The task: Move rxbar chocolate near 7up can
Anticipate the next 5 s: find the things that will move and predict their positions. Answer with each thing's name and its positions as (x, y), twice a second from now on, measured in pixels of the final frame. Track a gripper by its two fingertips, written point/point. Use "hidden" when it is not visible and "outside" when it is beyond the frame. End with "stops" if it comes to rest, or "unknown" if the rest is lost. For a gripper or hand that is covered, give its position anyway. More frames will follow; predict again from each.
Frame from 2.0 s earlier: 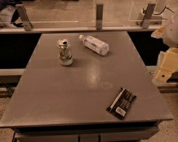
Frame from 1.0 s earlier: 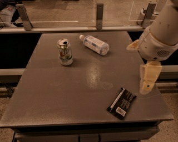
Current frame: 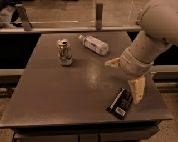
robot gripper: (105, 65)/(136, 103) (105, 69)/(141, 105) (103, 71)/(141, 105) (100, 73)/(140, 105) (94, 80)/(139, 105) (97, 80)/(141, 106) (100, 78)/(143, 108) (100, 79)/(144, 109) (102, 82)/(146, 110) (105, 85)/(147, 111) (110, 91)/(140, 108)

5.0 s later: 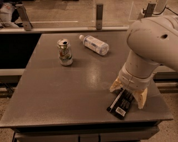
black rxbar chocolate bar: (122, 103) (118, 102) (115, 100) (115, 85) (109, 70) (101, 61) (91, 62) (86, 63) (82, 64) stops
robot gripper: (110, 91)/(140, 108) (112, 91)/(132, 103) (112, 90)/(127, 100) (112, 75)/(127, 85) (107, 60)/(121, 70) (100, 52)/(112, 62) (90, 53)/(102, 63) (85, 54)/(95, 65) (81, 55)/(91, 65) (77, 47)/(95, 68) (72, 40)/(99, 70)

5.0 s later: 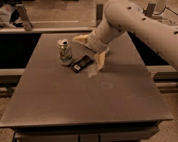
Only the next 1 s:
robot gripper: (72, 40)/(99, 70) (79, 35)/(108, 66) (86, 31)/(118, 62)

